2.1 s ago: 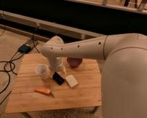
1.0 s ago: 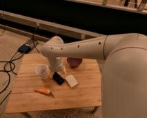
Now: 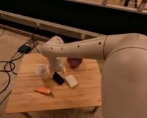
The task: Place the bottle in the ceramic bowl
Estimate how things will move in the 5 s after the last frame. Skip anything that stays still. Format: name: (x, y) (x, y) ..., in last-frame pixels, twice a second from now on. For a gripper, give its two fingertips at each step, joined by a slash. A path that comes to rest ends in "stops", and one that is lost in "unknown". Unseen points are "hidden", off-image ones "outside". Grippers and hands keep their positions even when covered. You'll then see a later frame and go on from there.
robot gripper: (52, 75)/(65, 74) (52, 75)/(65, 74) (52, 73)/(65, 72) (51, 68)/(64, 67) (49, 62)/(62, 60) (47, 56)/(59, 55) (45, 52)/(57, 51) (45, 52)/(55, 50) (45, 52)/(54, 51) (46, 52)/(52, 51) (46, 53)/(52, 52)

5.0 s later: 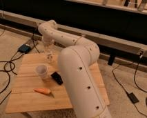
small white bottle: (50, 57) (51, 53) (57, 51) (66, 54) (74, 58) (75, 60) stops
robot gripper: (46, 53)/(52, 52) (48, 50)/(54, 49) (54, 48)/(60, 48) (63, 51)/(69, 51) (71, 55)/(77, 55) (72, 56)/(78, 56) (72, 57)/(78, 56) (71, 57)/(78, 57) (71, 57)/(78, 57) (71, 57)/(79, 56) (69, 57)/(80, 56)

